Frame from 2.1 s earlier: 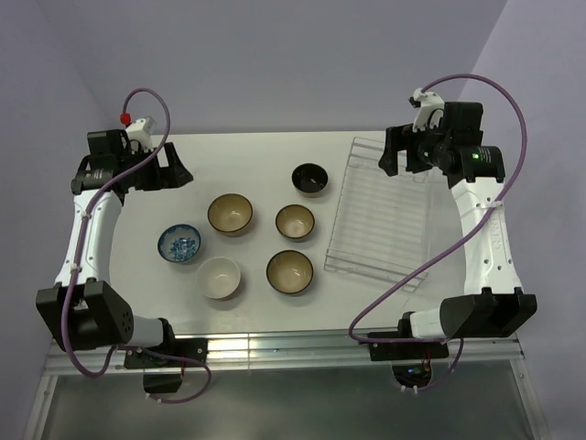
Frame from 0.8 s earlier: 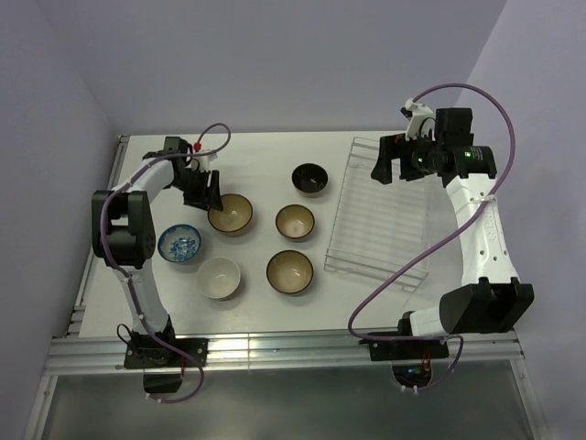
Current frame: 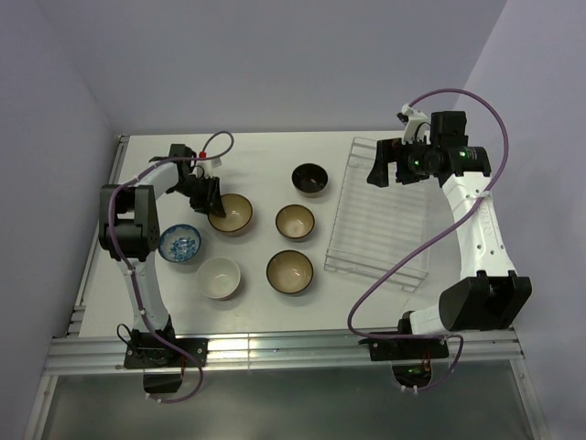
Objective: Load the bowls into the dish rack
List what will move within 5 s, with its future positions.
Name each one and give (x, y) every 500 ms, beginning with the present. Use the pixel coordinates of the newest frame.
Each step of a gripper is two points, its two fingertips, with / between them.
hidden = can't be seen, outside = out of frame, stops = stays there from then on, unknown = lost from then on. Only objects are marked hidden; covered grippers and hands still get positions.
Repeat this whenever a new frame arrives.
brown bowl with tan interior: (230, 214) (232, 199) (246, 162) (281, 138) (325, 145) (357, 150) (361, 153) (363, 155) (363, 157) stops
robot's left gripper: (219, 216)/(225, 215) (220, 215)/(224, 215) (230, 156)/(233, 156) (283, 137)/(286, 136) (344, 151)/(346, 149) (357, 160)/(358, 159) (362, 162)/(364, 160) (365, 166)/(367, 164) (364, 167)/(365, 165) (364, 170)/(365, 168) (362, 173)/(364, 171)
robot's right gripper: (369, 179)/(396, 174) (367, 179)/(393, 175) (368, 151)/(390, 154) (390, 142)/(408, 149) (390, 153)/(403, 163) (386, 153)/(398, 164) (376, 153)/(389, 163) (367, 154)/(380, 164) (368, 155)/(380, 164) (367, 157)/(380, 168) (367, 159)/(378, 170)

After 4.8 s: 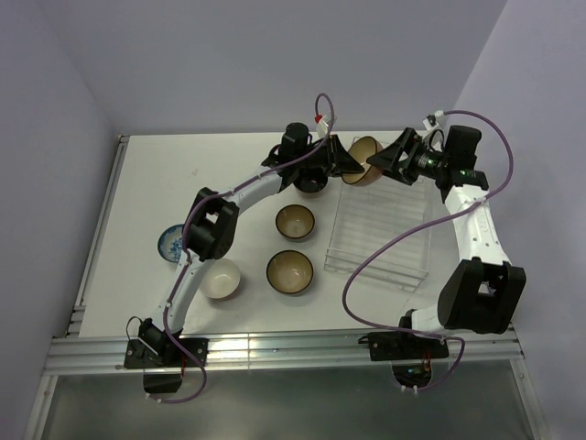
brown bowl with tan interior: (363, 161) (363, 160) (374, 161) (385, 168) (398, 174) (411, 181) stops
robot's left gripper: (363, 172)/(364, 170) (362, 175)/(367, 171) (361, 176)/(368, 169) (350, 165)/(359, 158) (328, 146)/(336, 139) (292, 140)/(300, 133) (271, 137)/(281, 131) (265, 142)/(275, 138) (260, 139)/(271, 135) (254, 141)/(266, 137) (249, 143)/(261, 139)
robot's right gripper: (367, 159)/(379, 169) (369, 157)/(380, 169) (380, 155)/(390, 168) (390, 164)/(403, 177) (399, 171)/(418, 183) (402, 172)/(424, 183) (398, 173)/(423, 178) (393, 174)/(419, 168) (390, 175)/(414, 165) (393, 180)/(415, 167) (393, 182)/(414, 168)

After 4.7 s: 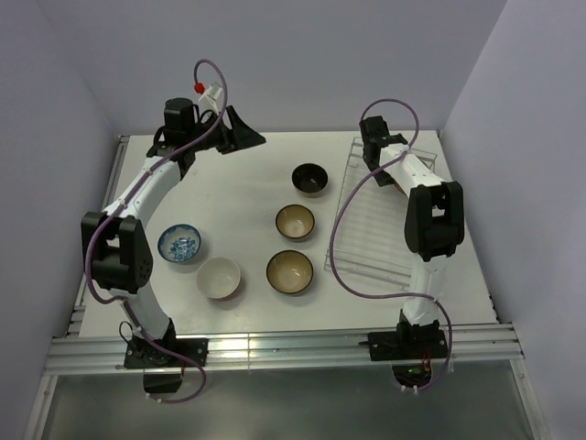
robot's left gripper: (252, 144)/(264, 139) (247, 142)/(259, 138) (238, 141)/(251, 136) (230, 139)/(243, 133) (228, 139)/(241, 134) (225, 142)/(239, 139) (229, 188)/(245, 194) (259, 224)/(273, 238) (275, 241)/(288, 254) (277, 265)/(283, 271) (280, 268)/(282, 269)
robot's right gripper: (394, 181)/(415, 168) (393, 183)/(413, 168) (388, 189)/(411, 172) (388, 189)/(411, 172) (386, 189)/(409, 172) (383, 187)/(408, 171) (378, 172)/(408, 159) (391, 168)/(421, 163) (387, 174)/(417, 171) (389, 178)/(419, 174) (387, 179)/(416, 176)

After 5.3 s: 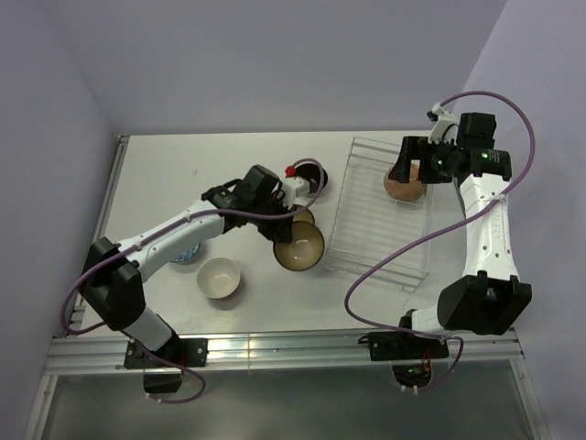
dark blue bowl with tan interior: (299, 246) (330, 185) (358, 170) (363, 166) (362, 168) (362, 170) (361, 170) (361, 170) (361, 169) (362, 169) (368, 171)
robot's left gripper: (289, 238)/(291, 239) (322, 172)/(325, 174) (353, 172)/(354, 172) (361, 172)/(362, 171) stops
robot's right gripper: (390, 176)/(418, 175) (400, 165)/(426, 168) (407, 174)/(427, 181) (392, 177)/(404, 188) (372, 170)/(385, 176) (367, 167)/(380, 175) stops

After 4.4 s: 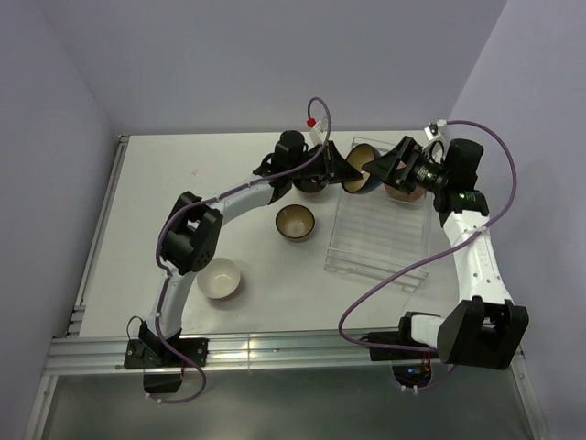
dark blue bowl with tan interior: (362, 169) (368, 171) (374, 174) (383, 179) (398, 194) (406, 202) (408, 205) (409, 208) (408, 209) stops
robot's left gripper: (361, 177)/(362, 176) (360, 176)/(361, 175) (358, 177)/(364, 173) (333, 174)/(347, 166) (282, 139)/(299, 132) (252, 156)/(275, 147) (234, 151)/(257, 141) (228, 154)/(251, 144) (227, 156)/(250, 145) (226, 158)/(249, 148) (224, 162)/(247, 151)
robot's right gripper: (363, 166)/(378, 176) (365, 166)/(379, 174) (367, 168)/(381, 178) (383, 173)/(400, 185) (393, 184)/(417, 194) (392, 195)/(420, 199) (392, 203)/(420, 200) (395, 206)/(422, 200) (396, 208)/(421, 200) (395, 210)/(419, 200) (393, 212)/(416, 201)

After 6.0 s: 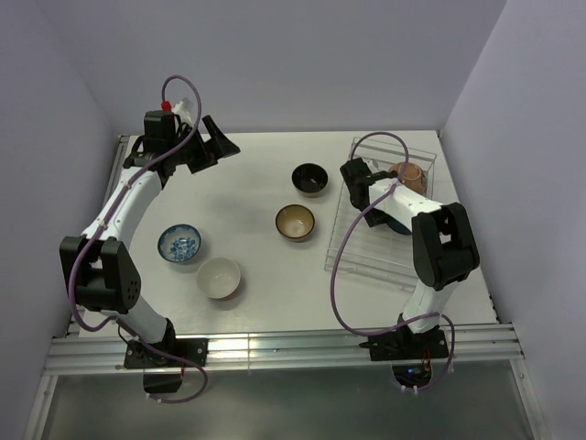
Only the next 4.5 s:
robot's right gripper: (387, 220)/(412, 205) (387, 221)/(412, 206) (384, 220)/(409, 204) (384, 220)/(410, 205) (383, 220)/(410, 205) (381, 222)/(407, 206) (385, 218)/(410, 201) (374, 226)/(398, 207) (357, 211)/(378, 198) (371, 212)/(381, 207)

